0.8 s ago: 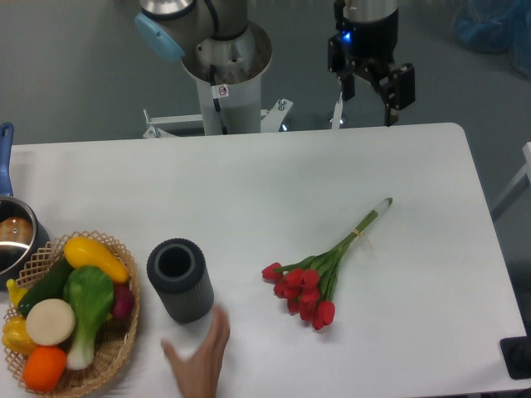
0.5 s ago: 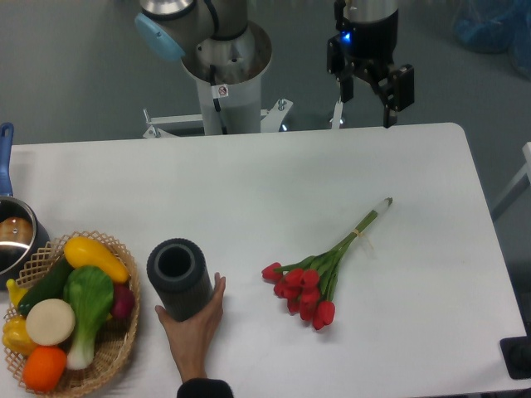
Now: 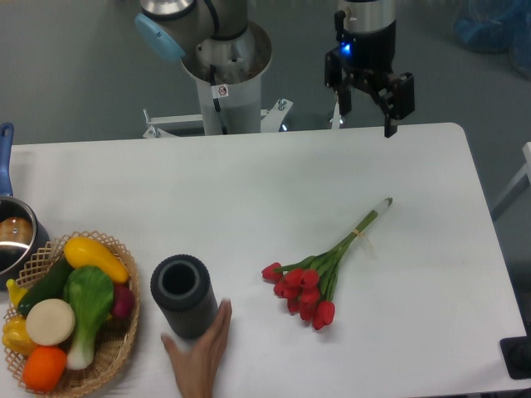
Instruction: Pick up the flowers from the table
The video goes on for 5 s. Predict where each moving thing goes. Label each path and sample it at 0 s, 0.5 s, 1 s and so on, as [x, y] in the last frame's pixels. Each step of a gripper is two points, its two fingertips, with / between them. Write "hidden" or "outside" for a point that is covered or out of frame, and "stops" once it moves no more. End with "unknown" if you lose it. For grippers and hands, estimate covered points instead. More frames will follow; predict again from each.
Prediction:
gripper: [388, 132]/[347, 111] [392, 145]/[346, 130] [393, 168]/[348, 153] [394, 197]/[350, 179] [387, 213]/[346, 193] [373, 236]/[334, 213] [370, 246]/[334, 222] [363, 250]/[328, 226] [355, 250]/[331, 232] [350, 247]/[344, 243] [352, 246]/[349, 244]

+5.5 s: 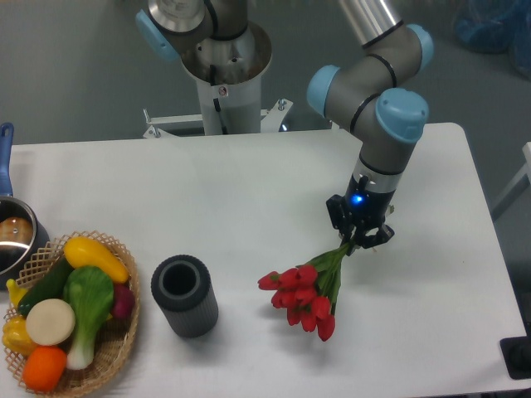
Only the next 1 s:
bouquet of red tulips: [317, 281] [297, 279] [277, 277]
gripper: [349, 251]/[345, 249] [331, 259]/[327, 257] [312, 252]/[307, 250]

